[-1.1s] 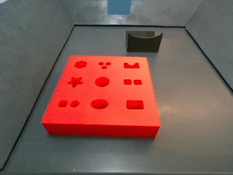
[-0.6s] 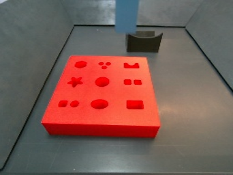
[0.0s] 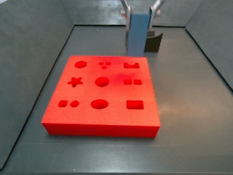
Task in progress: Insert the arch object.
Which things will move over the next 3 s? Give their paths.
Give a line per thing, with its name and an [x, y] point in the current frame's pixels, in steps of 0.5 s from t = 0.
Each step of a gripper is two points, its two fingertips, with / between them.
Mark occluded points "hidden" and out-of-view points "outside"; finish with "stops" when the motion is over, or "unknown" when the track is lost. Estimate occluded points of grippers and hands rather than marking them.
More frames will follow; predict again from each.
blue arch block: [138, 34] [132, 45] [133, 47] [133, 51] [133, 56] [132, 60] [132, 65]
robot gripper: [128, 30]/[150, 31] [123, 42]/[143, 43] [125, 44]/[144, 45] [125, 48]/[144, 49] [124, 53]/[143, 54] [124, 57]/[142, 58] [123, 62]/[141, 62]

